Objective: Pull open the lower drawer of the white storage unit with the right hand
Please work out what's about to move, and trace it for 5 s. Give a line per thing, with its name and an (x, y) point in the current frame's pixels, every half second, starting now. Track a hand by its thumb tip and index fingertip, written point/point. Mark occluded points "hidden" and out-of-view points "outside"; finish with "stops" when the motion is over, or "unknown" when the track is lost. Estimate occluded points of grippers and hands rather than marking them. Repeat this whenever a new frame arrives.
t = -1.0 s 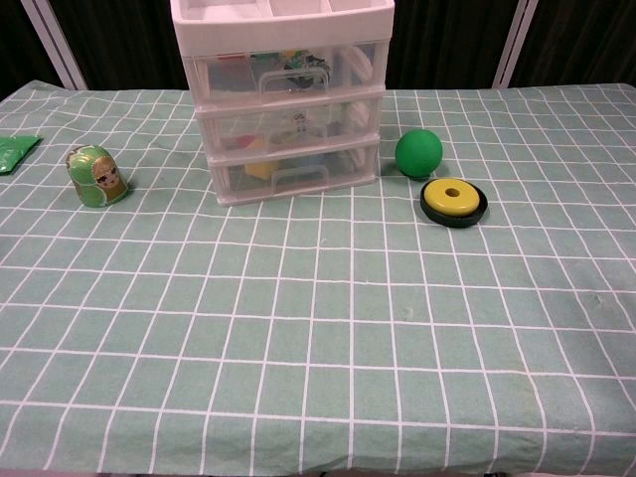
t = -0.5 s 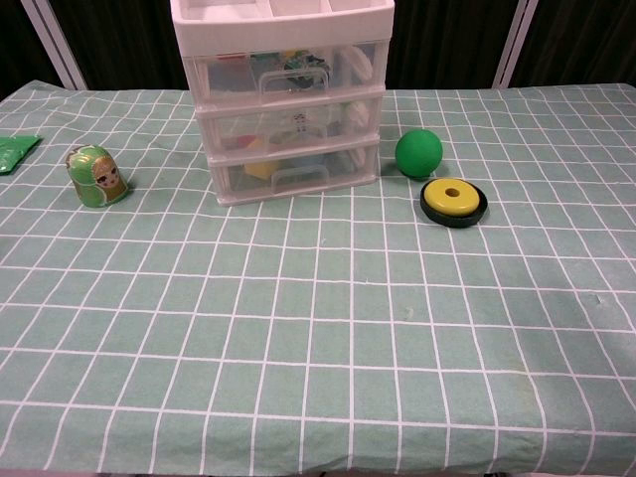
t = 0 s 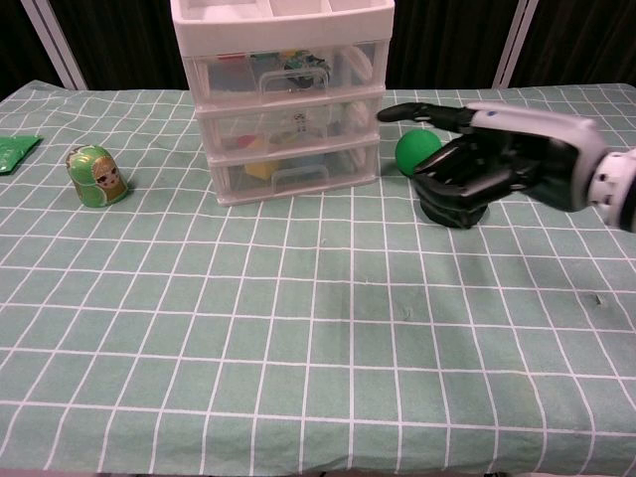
white storage unit: (286, 98) (286, 98) (283, 97) (272, 96) stops
clear plastic drawer: (289, 123) (289, 123) (286, 122) (279, 124) (276, 138) (277, 142) (278, 145) (283, 160) (293, 174) stops
small metal chain: hidden hidden hidden hidden (303, 115) (304, 117) (306, 120) (312, 133) (311, 147) (315, 145) (317, 142)
white die: (300, 121) (300, 121) (297, 120) (291, 124) (289, 140) (290, 144) (291, 148) (296, 167) (305, 184) stops
green glue stick: hidden hidden hidden hidden (347, 123) (349, 125) (350, 129) (358, 145) (365, 154) stops
right robot hand: (463, 221)/(378, 116) (343, 221)/(282, 132) (325, 221)/(267, 140) (316, 223)/(254, 148) (338, 234)/(259, 154) (402, 201)/(298, 111) (427, 194)/(327, 128) (443, 210)/(334, 164) (442, 218)/(351, 157) (416, 120)/(347, 60) (368, 120)/(295, 92)

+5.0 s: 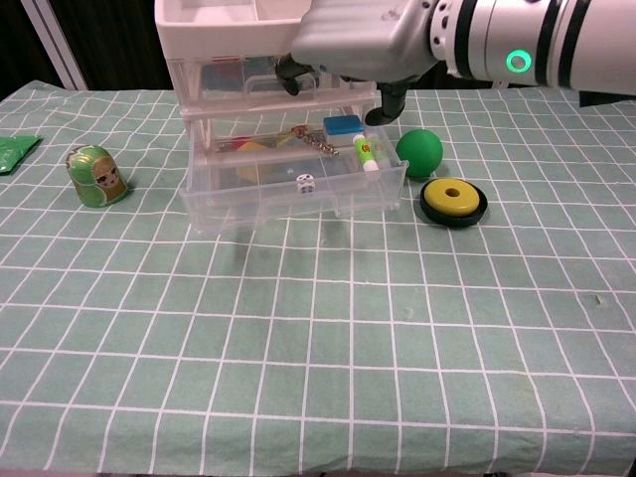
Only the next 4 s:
small metal chain: (317, 142) (314, 144) hidden hidden hidden (278, 147) (293, 96) (325, 264) (306, 320)
right robot hand: (368, 120)/(295, 92) (366, 146)/(294, 127) (333, 159)/(278, 149) (316, 163)/(276, 157) (303, 165)/(278, 159) (290, 155)/(260, 148) (304, 101)/(284, 98) (335, 259)/(258, 257) (343, 303)/(224, 297)

